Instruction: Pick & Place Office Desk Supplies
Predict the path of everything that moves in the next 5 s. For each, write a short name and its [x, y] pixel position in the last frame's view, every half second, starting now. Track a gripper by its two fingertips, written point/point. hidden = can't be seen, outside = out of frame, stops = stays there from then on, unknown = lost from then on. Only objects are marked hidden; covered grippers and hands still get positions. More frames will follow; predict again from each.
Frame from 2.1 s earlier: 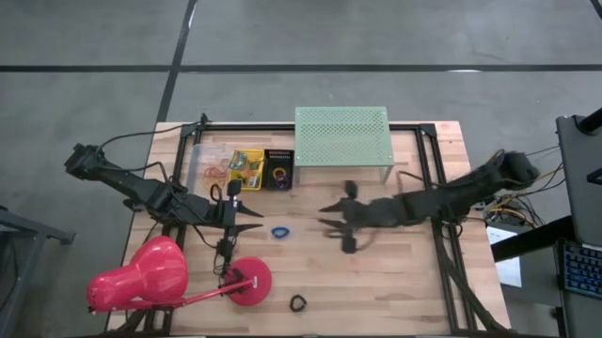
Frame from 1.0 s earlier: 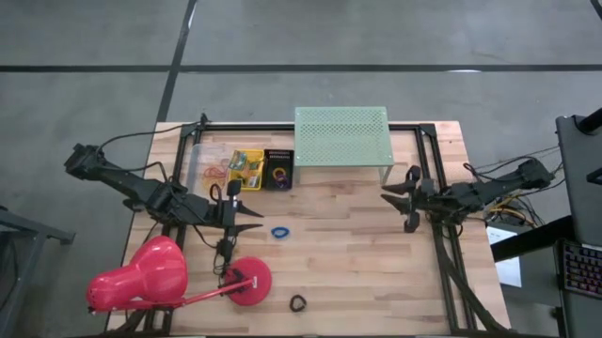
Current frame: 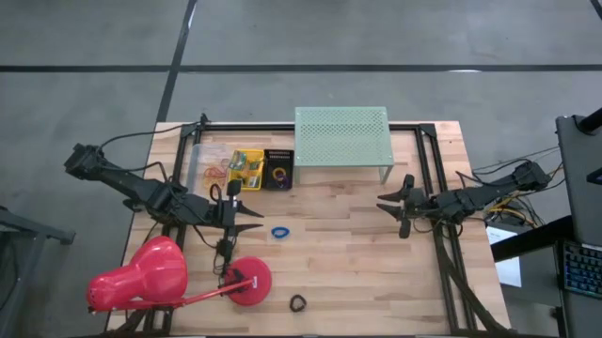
robot's left gripper: [264, 217]/[263, 225] [264, 217]/[263, 225] [264, 217]/[263, 225] [264, 218]/[263, 225] [270, 203]/[272, 210] [273, 202]/[275, 208] [280, 211]/[282, 217] [288, 221]/[291, 227] [287, 230]/[290, 236] [283, 228]/[290, 238] [280, 231]/[286, 240]
robot's right gripper: [376, 205]/[377, 198] [379, 195]/[381, 189] [387, 181]/[390, 175] stops

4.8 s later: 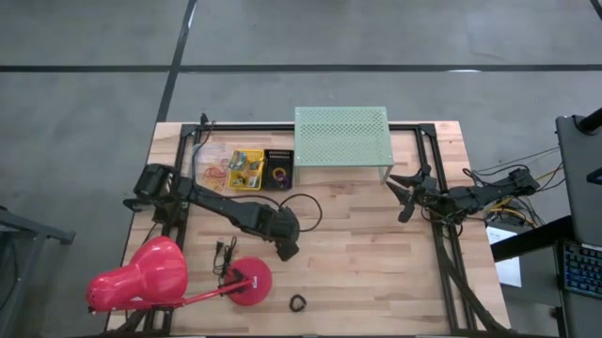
blue hair tie: hidden hidden hidden [285, 203] [282, 187] hidden hidden hidden hidden [283, 177] [283, 177]
robot's left gripper: [282, 231]/[288, 240] [279, 231]/[285, 239] [282, 233]/[284, 236] [288, 210]/[289, 212] [281, 171]/[283, 173] [280, 173]/[283, 174] [280, 175]/[283, 177] [279, 175]/[285, 178] [281, 181]/[287, 185] [286, 225]/[289, 233] [294, 259]/[295, 268]

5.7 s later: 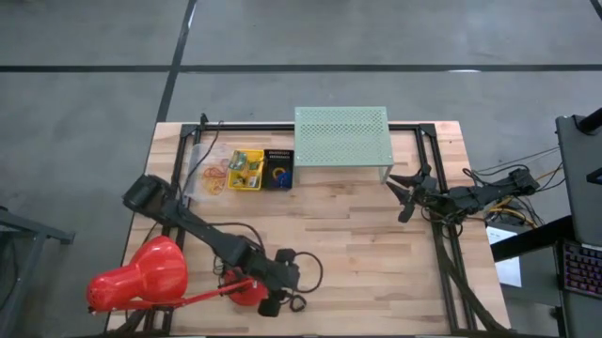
black hair tie: [298, 303] [298, 303] [298, 303] [297, 303] [296, 303] [296, 302] [295, 299] [297, 290] [302, 266] [301, 241] hidden
robot's left gripper: [297, 290]/[295, 298] [293, 294]/[291, 302] [297, 296]/[296, 305] [298, 293]/[297, 302] [297, 294]/[296, 302] [297, 293]/[296, 299] [295, 293]/[295, 295] [300, 284]/[300, 286] [303, 262]/[303, 265] [299, 228]/[300, 230] [279, 185]/[281, 187]

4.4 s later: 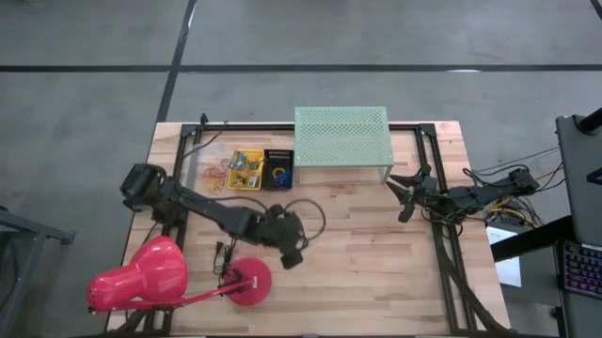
black hair tie: [301, 241] hidden hidden hidden hidden hidden hidden [279, 176] stops
robot's left gripper: [300, 237]/[301, 240] [286, 192]/[287, 194] [269, 163]/[271, 165] [272, 171]/[274, 172] [272, 171]/[277, 174] [272, 170]/[279, 174] [285, 172]/[290, 177] [295, 198]/[297, 206] [302, 205]/[302, 212] [281, 214]/[281, 214] [248, 206]/[248, 207]

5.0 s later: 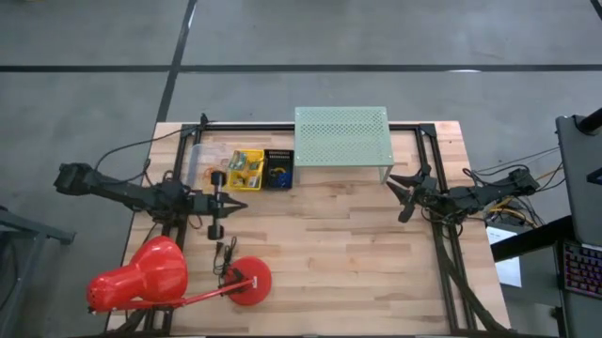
robot's left gripper: [248, 206]/[248, 207] [241, 217]/[241, 218] [233, 216]/[233, 216] [230, 216]/[230, 217] [237, 219]/[237, 219] stops
robot's right gripper: [386, 182]/[389, 177] [386, 182]/[389, 177] [386, 182]/[389, 177] [386, 182]/[388, 177] [386, 182]/[388, 177] [386, 182]/[388, 177] [386, 182]/[388, 177] [386, 182]/[388, 177] [386, 182]/[388, 177] [386, 182]/[388, 177] [386, 200]/[386, 193]

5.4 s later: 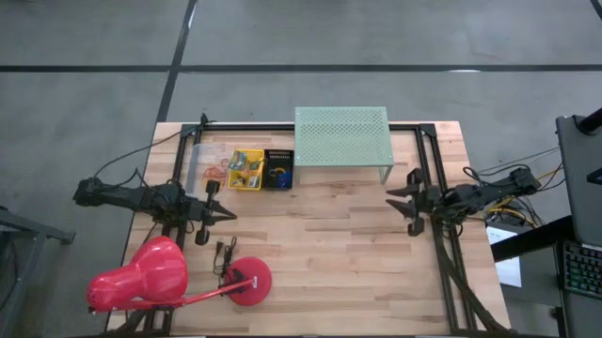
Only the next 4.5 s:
robot's right gripper: [385, 200]/[385, 193] [385, 215]/[384, 207] [370, 210]/[370, 203] [328, 217]/[329, 210] [298, 204]/[300, 196] [282, 196]/[285, 185] [281, 190]/[283, 180] [280, 191]/[281, 181] [282, 187]/[282, 183] [282, 185]/[282, 184]

